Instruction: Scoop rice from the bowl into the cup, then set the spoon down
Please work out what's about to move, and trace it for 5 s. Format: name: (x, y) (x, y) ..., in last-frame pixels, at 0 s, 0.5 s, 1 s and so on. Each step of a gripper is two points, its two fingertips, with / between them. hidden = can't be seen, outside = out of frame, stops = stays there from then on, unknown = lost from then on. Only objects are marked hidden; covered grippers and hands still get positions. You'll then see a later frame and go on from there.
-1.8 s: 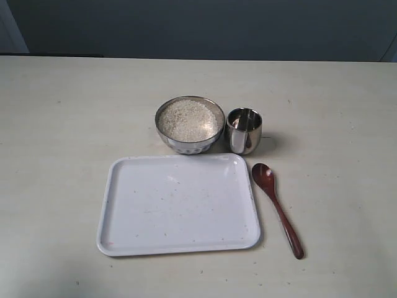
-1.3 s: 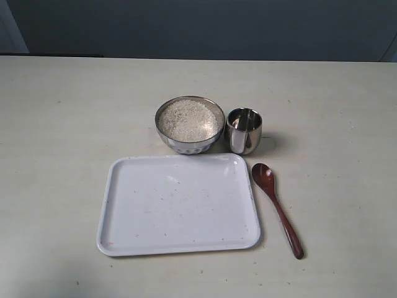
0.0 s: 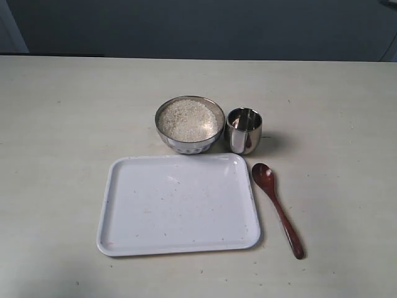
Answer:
dark red wooden spoon: (278, 210) (278, 210) (278, 210) (278, 210) (278, 210) (278, 210) (278, 210) (278, 210) (290, 219) (296, 182) (281, 138)
black robot gripper: outside outside outside outside (280, 232)/(297, 224) (280, 229)/(295, 222) (278, 230)/(294, 224) (280, 238)/(294, 233) (299, 247)/(310, 242) (311, 208)/(320, 202) (299, 157)/(306, 150)

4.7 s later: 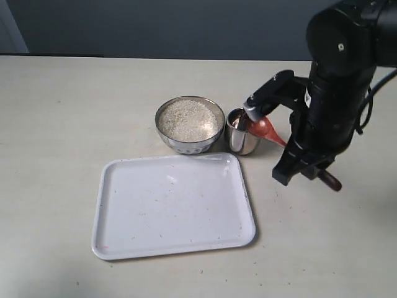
dark red wooden spoon: (294, 153) (272, 128) (251, 104) (235, 102) (225, 116) (218, 124) (216, 127) (224, 128) (230, 125) (232, 120) (234, 114)
shiny steel cup: (244, 131) (244, 131) (244, 131) (244, 131) (244, 131) (244, 131) (244, 133) (253, 138) (260, 141) (266, 142) (272, 142)
black robot gripper: (311, 178)/(319, 172) (291, 142)/(296, 136) (272, 107)/(273, 100) (257, 102)/(256, 95) (247, 117)/(245, 110) (241, 126)/(239, 119) (239, 129)/(238, 122) (243, 129)/(243, 122) (248, 127)/(247, 120) (251, 123)/(251, 116) (254, 119)/(254, 113)

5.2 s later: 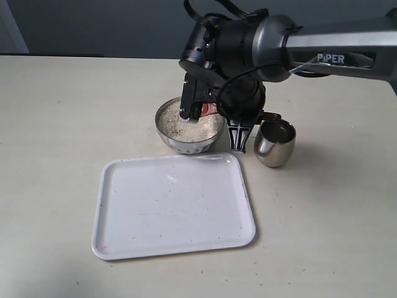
dark red wooden spoon: (234, 112) (277, 123) (320, 133) (325, 133) (323, 130) (325, 129) (319, 126) (320, 127) (323, 127) (290, 136) (257, 145)
black robot gripper: (255, 118)/(256, 111) (299, 132)/(301, 125) (343, 147)/(346, 140) (350, 148)/(353, 141) (347, 144)/(350, 138) (348, 143)/(352, 137) (343, 139)/(346, 132) (344, 140)/(347, 134) (346, 140)/(349, 134) (316, 147)/(319, 141) (286, 155)/(288, 148)

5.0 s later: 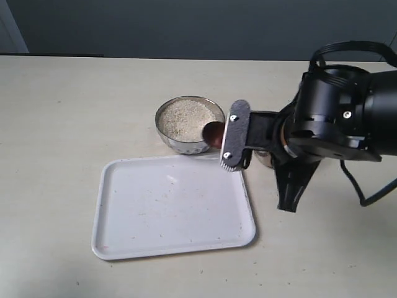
dark red wooden spoon: (257, 145) (179, 168) (176, 186) (179, 184) (185, 172) stops
black robot gripper: (286, 155)/(288, 148) (212, 176)/(212, 169) (205, 191)/(206, 184) (207, 190)/(208, 183) (216, 184)/(219, 163) (324, 127)/(337, 96) outside outside outside outside outside

